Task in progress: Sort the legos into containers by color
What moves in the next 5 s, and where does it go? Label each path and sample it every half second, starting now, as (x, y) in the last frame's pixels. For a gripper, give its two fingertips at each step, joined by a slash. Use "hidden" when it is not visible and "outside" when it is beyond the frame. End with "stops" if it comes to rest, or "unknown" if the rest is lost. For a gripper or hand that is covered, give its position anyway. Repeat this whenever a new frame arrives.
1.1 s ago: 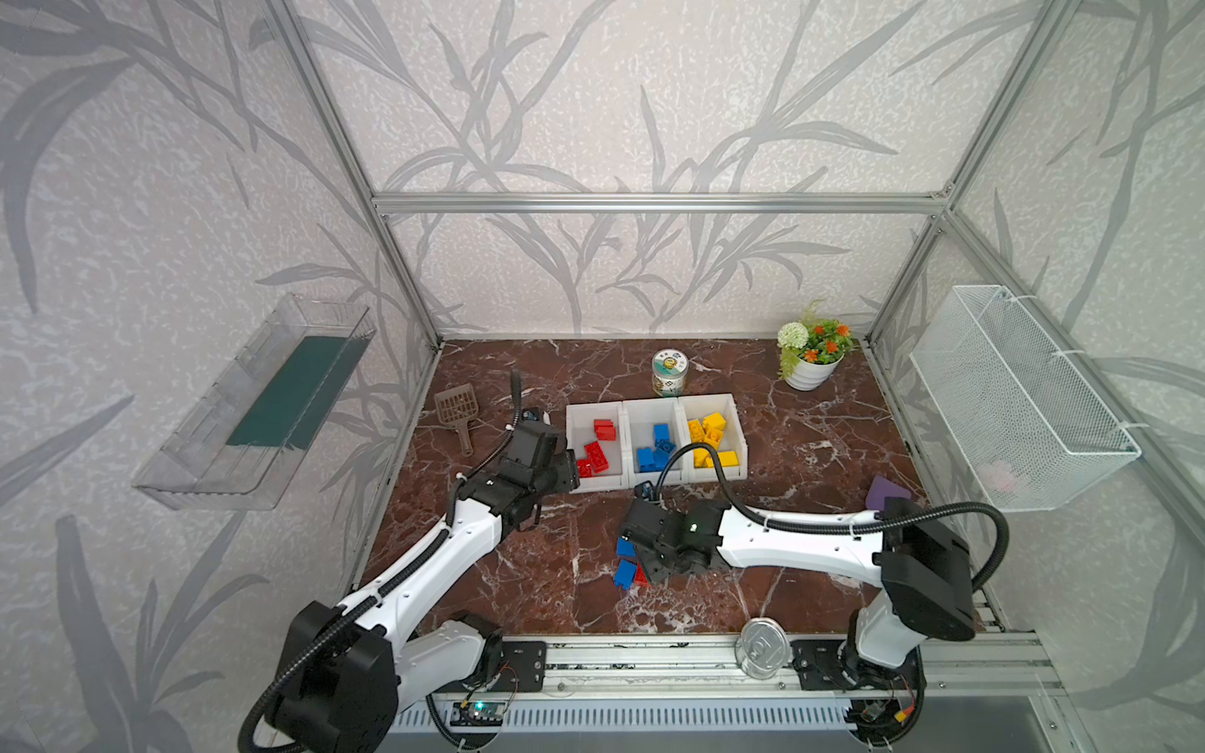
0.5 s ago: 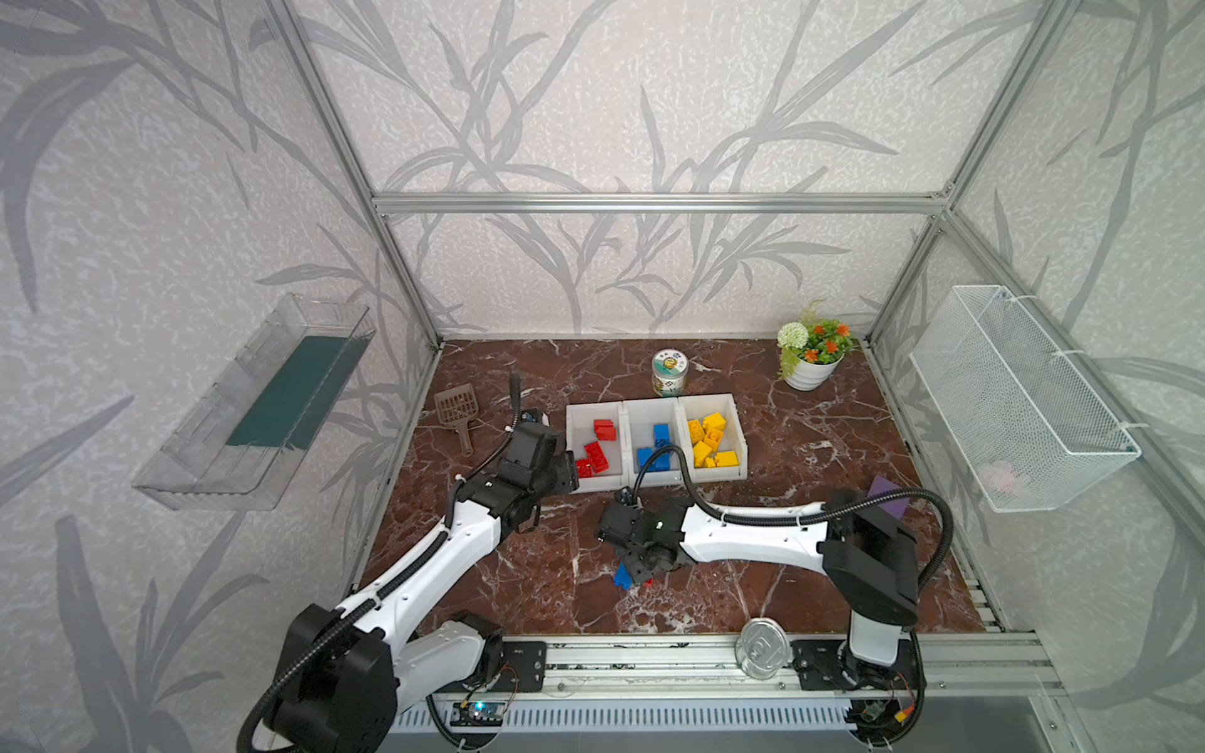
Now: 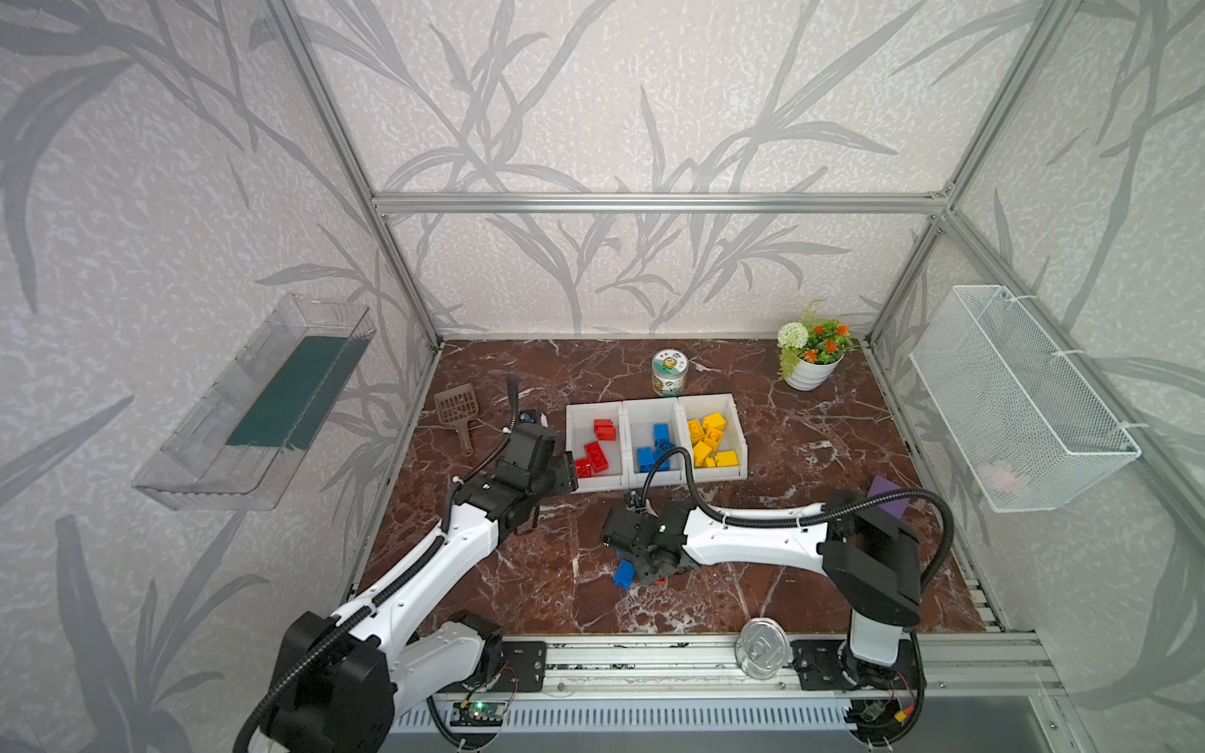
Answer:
red lego brick: (659, 574) hidden hidden hidden (618, 457) (618, 456) (618, 454) hidden hidden hidden hidden
robot's left gripper: (540, 469)/(571, 463) (540, 471)/(571, 466) (533, 483)/(564, 476) (528, 496)/(559, 487) (529, 497)/(560, 489) (545, 501)/(575, 496) (593, 525)/(623, 528) (616, 539)/(645, 546) (623, 542)/(644, 549) (639, 521)/(656, 529) (644, 426)/(661, 431)
robot's right gripper: (644, 565)/(671, 551) (655, 567)/(670, 559) (613, 479)/(627, 472) (598, 446)/(612, 441) (592, 446)/(616, 437) (620, 449)/(646, 440) (715, 523)/(744, 520) (729, 518)/(760, 519) (732, 521)/(763, 523) (739, 526)/(770, 528) (747, 528)/(778, 530)

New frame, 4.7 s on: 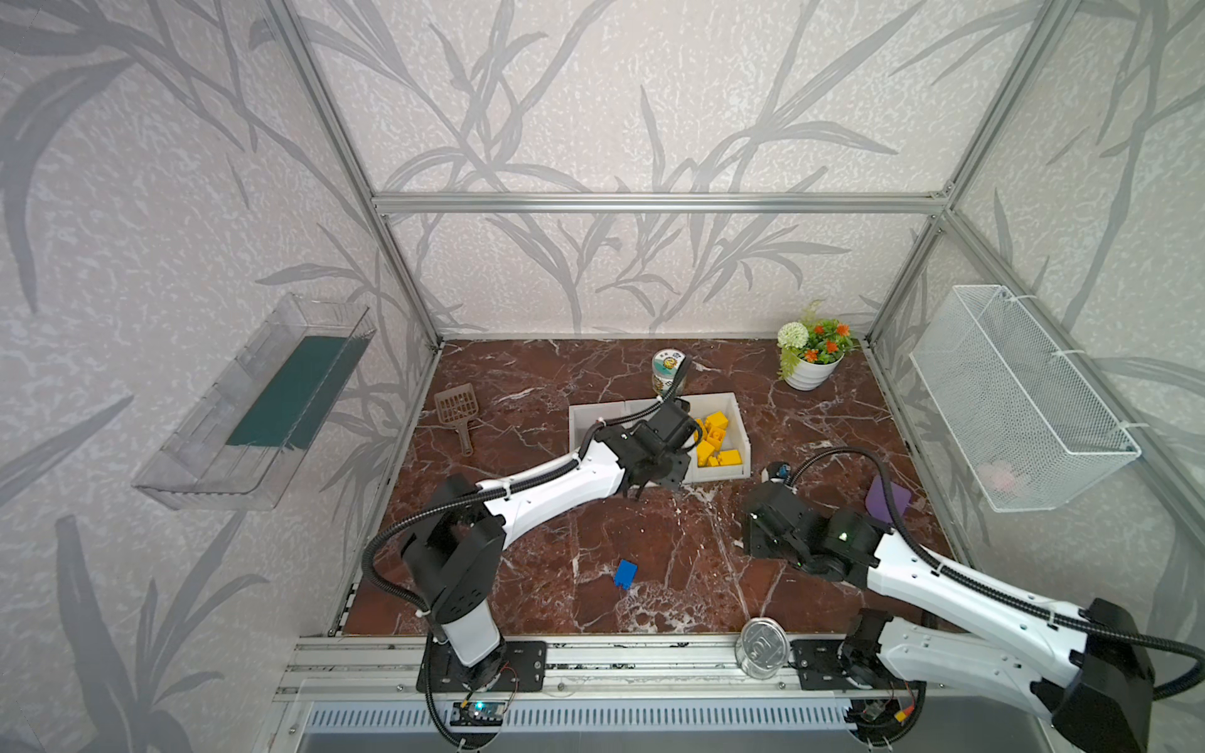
robot's left gripper: (659, 459)/(676, 467) (646, 424)/(662, 429) (637, 417)/(663, 425) (564, 418)/(596, 418) (512, 467)/(545, 458) (512, 472)/(544, 462) (512, 475)/(544, 465) (512, 476)/(543, 466) (510, 484)/(540, 472) (508, 488)/(538, 476) (477, 463)/(519, 450)
robot's right gripper: (743, 528)/(774, 530) (752, 527)/(784, 529) (755, 524)/(787, 525) (707, 539)/(735, 526) (627, 588)/(644, 559) (619, 588)/(631, 565) (619, 585)/(629, 565) (619, 498)/(632, 480) (642, 419)/(659, 410) (638, 430)/(662, 419) (700, 399)/(735, 387)

